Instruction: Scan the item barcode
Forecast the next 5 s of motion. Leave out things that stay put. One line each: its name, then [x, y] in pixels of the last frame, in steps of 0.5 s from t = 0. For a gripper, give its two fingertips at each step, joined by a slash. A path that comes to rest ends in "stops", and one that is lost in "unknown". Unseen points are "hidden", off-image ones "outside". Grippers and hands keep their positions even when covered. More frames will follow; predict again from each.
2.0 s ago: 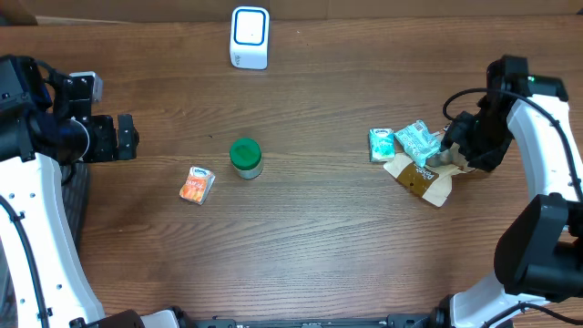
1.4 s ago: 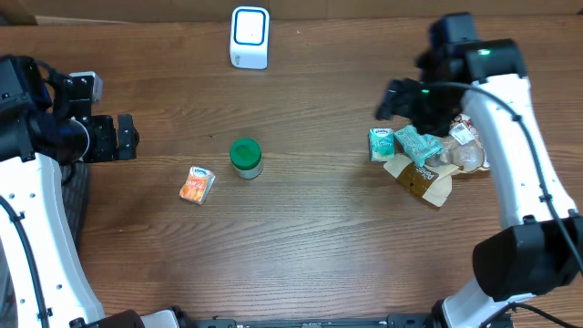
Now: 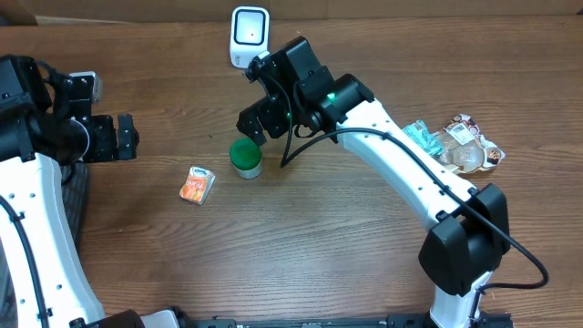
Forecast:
jar with green lid: [246, 158] [246, 158] [246, 158] [246, 158] [246, 158] [246, 158] [247, 158] [248, 159] [251, 160] [256, 161] [261, 162]
robot's right gripper: [243, 127]/[277, 102] [240, 131]/[277, 107] [242, 134]/[278, 111] [238, 129]/[274, 106] [233, 141]/[267, 117] [228, 150]/[262, 124] [228, 150]/[262, 125] [229, 153]/[262, 128] [234, 161]/[265, 137] [238, 162]/[263, 142] [249, 166]/[268, 150]

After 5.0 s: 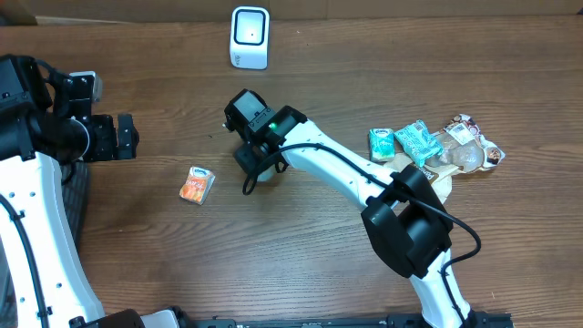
jar with green lid: [261, 162] [273, 168] [266, 171] [268, 176] [269, 176] [269, 176] [269, 176] [269, 176] [269, 176] [274, 176] [282, 177]
robot's right gripper: [249, 166]/[268, 150] [263, 175]/[276, 152] [264, 183]/[258, 158] [272, 194]/[257, 156] [244, 168]/[264, 128] [254, 151]/[295, 134] [262, 150]/[300, 151] [250, 160]/[289, 160] [255, 170]/[289, 171] [261, 172]/[285, 169] [271, 185]/[286, 166]

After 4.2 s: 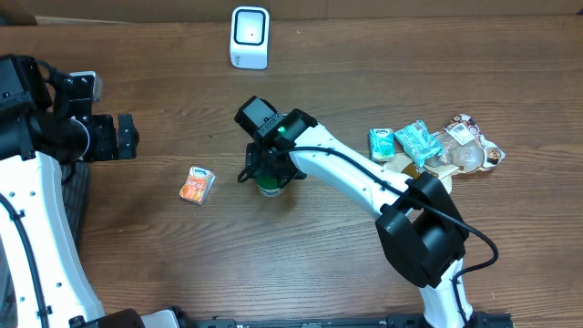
jar with green lid: [269, 176] [277, 177] [284, 178] [282, 179] [281, 179] [281, 179] [281, 179] [281, 179] [281, 177] [274, 142] [318, 92]
robot's right gripper: [257, 171]/[288, 171] [262, 176]/[286, 168] [273, 187]/[282, 164] [266, 196]/[278, 157] [261, 156]/[289, 117] [266, 167]/[291, 136] [266, 183]/[288, 151] [273, 191]/[292, 163] [276, 187]/[291, 168] [262, 148]/[280, 135] [335, 81]/[344, 81]

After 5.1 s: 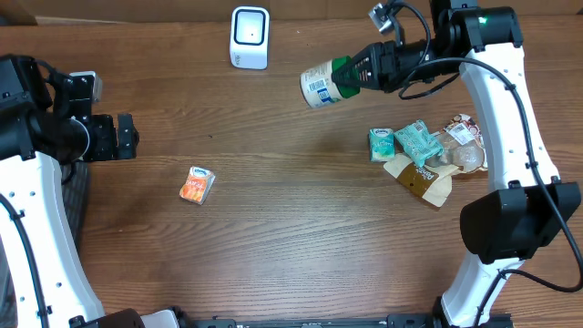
jar with green lid: [330, 82] hidden hidden [261, 4] [259, 6] hidden hidden [350, 166] [370, 167] [385, 169] [385, 169]
robot's right gripper: [335, 79]/[344, 78] [274, 42]/[295, 27] [261, 13]/outside [264, 17]/outside [259, 19]/outside [261, 2]/outside [314, 113]/[342, 106] [353, 168]/[378, 168] [371, 164]/[414, 172] [384, 134]/[435, 145] [441, 175]/[502, 189]

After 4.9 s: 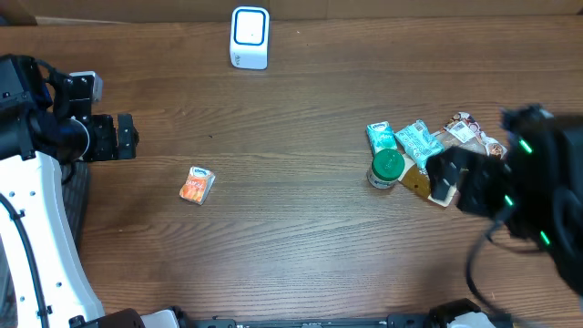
robot's left gripper: [84, 142]/[138, 137] [84, 142]/[138, 137] [84, 142]/[138, 137] [84, 142]/[138, 137] [84, 142]/[138, 137] [84, 142]/[138, 137] [84, 142]/[138, 137] [84, 142]/[138, 137] [84, 142]/[138, 137] [84, 142]/[138, 137] [105, 132]/[163, 138]
robot's right gripper: [432, 165]/[492, 180] [453, 187]/[514, 201] [463, 177]/[523, 192] [479, 161]/[528, 181] [473, 164]/[510, 174] [442, 171]/[478, 177] [416, 179]/[454, 184] stops

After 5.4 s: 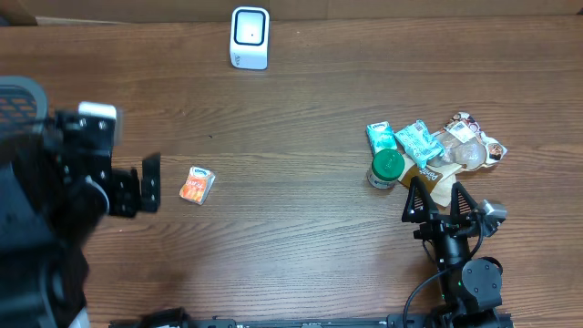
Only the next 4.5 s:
robot's left gripper: [92, 148]/[159, 157] [129, 143]/[192, 163] [170, 169]/[223, 193] [176, 181]/[225, 201] [178, 186]/[226, 204] [178, 186]/[226, 204] [170, 186]/[219, 200] [145, 196]/[190, 189] stops

